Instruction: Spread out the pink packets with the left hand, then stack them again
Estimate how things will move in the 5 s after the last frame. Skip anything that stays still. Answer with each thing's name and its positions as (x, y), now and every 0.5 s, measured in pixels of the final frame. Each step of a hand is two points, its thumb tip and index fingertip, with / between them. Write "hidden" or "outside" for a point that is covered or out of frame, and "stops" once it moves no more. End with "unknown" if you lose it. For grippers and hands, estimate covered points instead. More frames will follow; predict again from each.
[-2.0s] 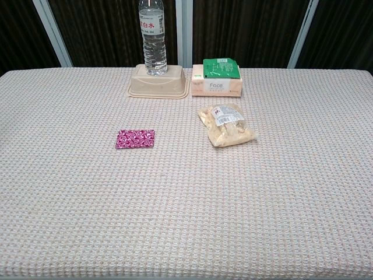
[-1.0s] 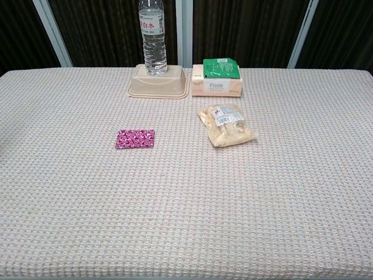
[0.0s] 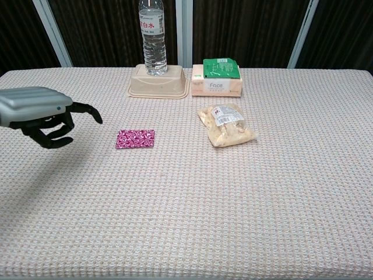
pink patterned packet: (135, 139) (135, 139) (136, 140) (138, 151) (139, 167) stops
pink patterned packet: hidden hidden hidden (136, 146) (136, 146) (136, 146) (132, 146) (129, 146) (125, 146) (117, 147) (96, 149)
left robot hand: (72, 139)/(101, 123) (99, 142)/(124, 128) (106, 147)/(130, 135) (107, 158)/(135, 146) (107, 164)/(137, 154) (117, 151)/(143, 139) (115, 155)/(140, 144) (100, 152)/(125, 139) (103, 153)/(128, 140) (104, 157)/(130, 145) (84, 158)/(111, 148)

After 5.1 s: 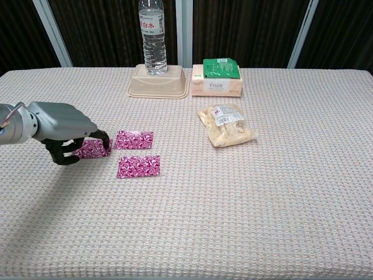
pink patterned packet: (134, 140) (134, 140) (134, 140) (134, 140) (135, 140) (135, 139) (134, 143) (135, 157) (138, 163) (140, 165) (140, 166)
left robot hand: (79, 158)/(106, 148) (80, 146)/(107, 131) (111, 145)/(129, 124) (122, 151)/(135, 129) (125, 151)/(137, 130) (125, 149)/(137, 129) (122, 155)/(135, 133) (123, 169)/(136, 147) (128, 176)/(139, 153) (129, 178)/(140, 155) (131, 179)/(140, 156)

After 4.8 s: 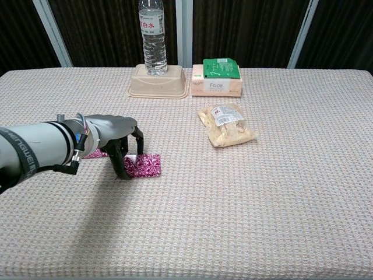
pink patterned packet: (91, 149) (91, 149) (91, 149) (91, 149) (91, 149) (92, 150) (108, 143) (127, 155) (138, 162) stops
left robot hand: (131, 178)/(140, 155) (131, 180)/(141, 156) (98, 158)/(109, 133) (84, 160)/(95, 137) (84, 162)/(94, 140) (85, 162)/(93, 141) (99, 155)/(108, 134) (118, 168)/(127, 146) (130, 175)/(138, 153) stops

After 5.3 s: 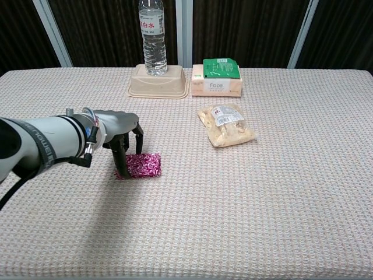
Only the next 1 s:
left robot hand: (129, 177)/(138, 154) (131, 177)/(140, 153) (114, 125)/(123, 100)

